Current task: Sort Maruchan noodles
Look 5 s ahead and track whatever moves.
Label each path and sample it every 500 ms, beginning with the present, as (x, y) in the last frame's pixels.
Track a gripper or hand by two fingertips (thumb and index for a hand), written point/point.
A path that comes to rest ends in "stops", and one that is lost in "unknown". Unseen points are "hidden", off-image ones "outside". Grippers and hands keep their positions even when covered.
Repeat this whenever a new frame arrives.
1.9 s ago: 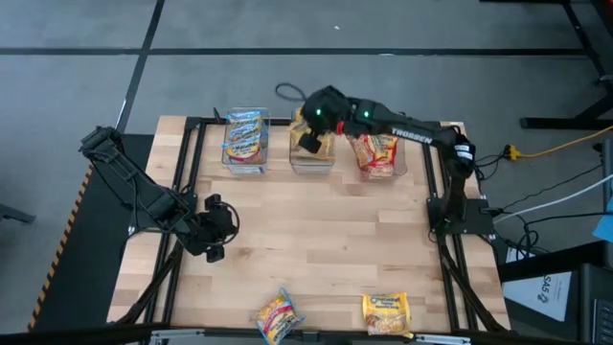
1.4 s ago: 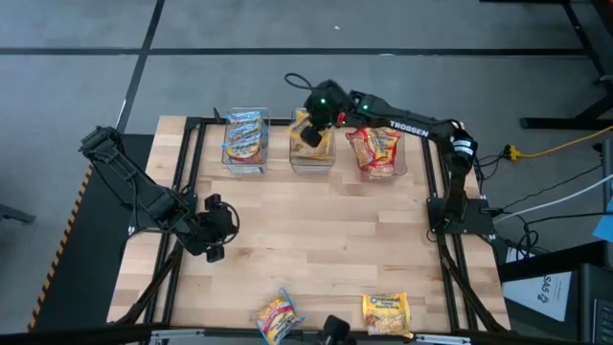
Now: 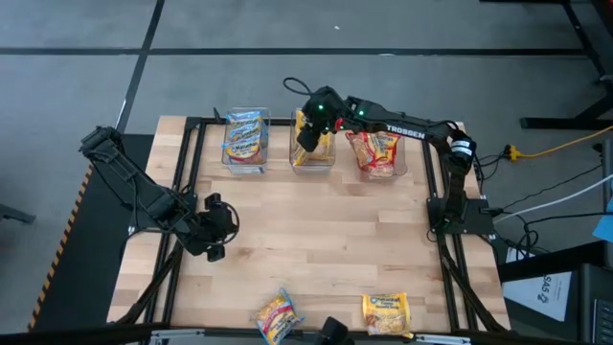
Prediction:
yellow noodle packet: (310, 140) (310, 142) (310, 142) (310, 143) (310, 146) (308, 149) (306, 149) (307, 151) stops
robot's right gripper: (300, 130)/(306, 121) (305, 132)/(307, 124) (308, 125)/(308, 124) (313, 136)/(316, 126) (312, 139)/(313, 138) (312, 140)/(312, 140) (313, 143)/(313, 143) (317, 138)/(317, 138) (315, 140)/(316, 140) (314, 133)/(319, 133) (315, 183)/(319, 181)

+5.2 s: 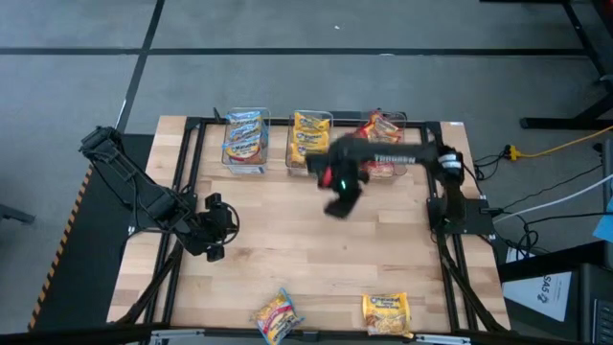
yellow noodle packet: (387, 314) (387, 314) (387, 314) (387, 314) (388, 314) (387, 305) (377, 270) (356, 222) (329, 175) (308, 133) (305, 146)
robot's right gripper: (345, 216)/(348, 212) (376, 268)/(376, 260) (388, 288)/(392, 279) (381, 313)/(388, 293) (379, 315)/(385, 298) (375, 300)/(376, 297) (367, 264)/(367, 264) (339, 213)/(339, 213) (304, 154)/(304, 153) (303, 127)/(303, 127) (298, 135)/(298, 135)

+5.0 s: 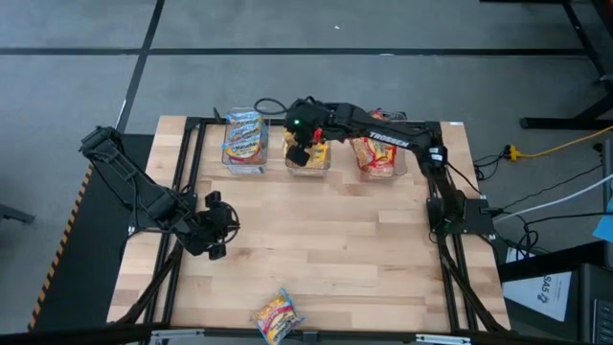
yellow noodle packet: (305, 146) (308, 154) (308, 155) (308, 155) (307, 157) (309, 161) stops
robot's right gripper: (298, 135)/(298, 135) (306, 142)/(306, 142) (305, 147)/(306, 144) (302, 151)/(305, 145) (304, 148)/(305, 147) (308, 164)/(308, 163) (307, 156)/(307, 155) (331, 148)/(332, 148) (353, 141)/(354, 140) (383, 146)/(383, 145) (383, 131)/(383, 131)

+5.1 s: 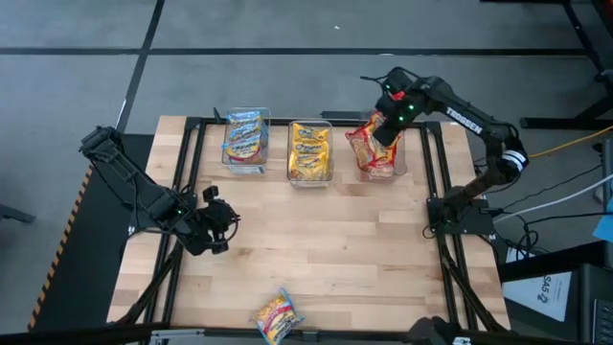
human hand: outside outside (534, 95)/(539, 105) (432, 67)/(438, 74) (328, 46)/(333, 53) (210, 27)/(216, 34) (147, 79)/(150, 88) (98, 149)/(97, 159) outside outside outside
robot's right gripper: (384, 134)/(384, 133) (383, 145)/(384, 145) (377, 134)/(379, 132) (373, 141)/(380, 133) (372, 145)/(376, 140) (377, 137)/(378, 137) (374, 144)/(379, 138) (373, 145)/(380, 138) (372, 148)/(377, 143) (380, 143)/(380, 143) (395, 146)/(395, 146)

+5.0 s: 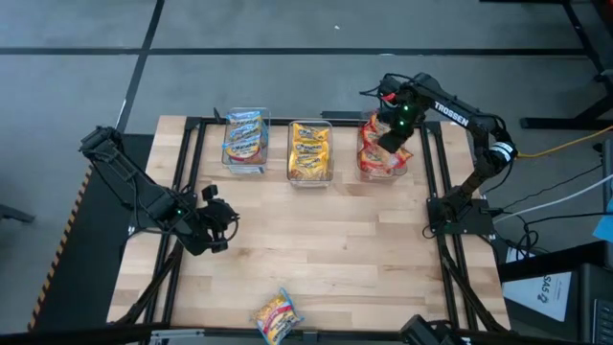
robot's right gripper: (395, 146)/(395, 146) (388, 156)/(388, 156) (398, 167)/(398, 167) (384, 165)/(384, 165) (381, 169)/(382, 167) (388, 167)/(389, 158) (399, 149)/(399, 139) (411, 147)/(411, 137) (383, 144)/(384, 135) (378, 159)/(380, 151) (380, 162)/(381, 158)

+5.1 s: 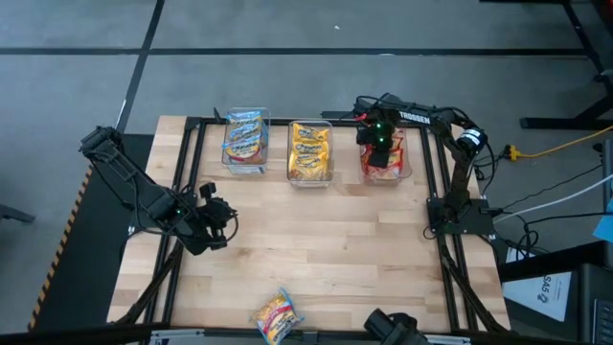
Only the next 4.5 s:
robot's left gripper: (238, 212)/(238, 215) (238, 212)/(238, 215) (238, 212)/(238, 215) (238, 212)/(238, 215) (238, 212)/(238, 215) (238, 212)/(238, 215) (238, 210)/(239, 212) (239, 207)/(239, 210) (272, 243)/(272, 246) (273, 288)/(275, 293)
robot's right gripper: (381, 160)/(381, 159) (389, 154)/(389, 154) (388, 148)/(388, 148) (384, 148)/(384, 148) (389, 152)/(392, 146) (395, 149)/(400, 141) (388, 155)/(394, 149) (381, 166)/(385, 158) (372, 184)/(374, 177) (378, 198)/(379, 191)

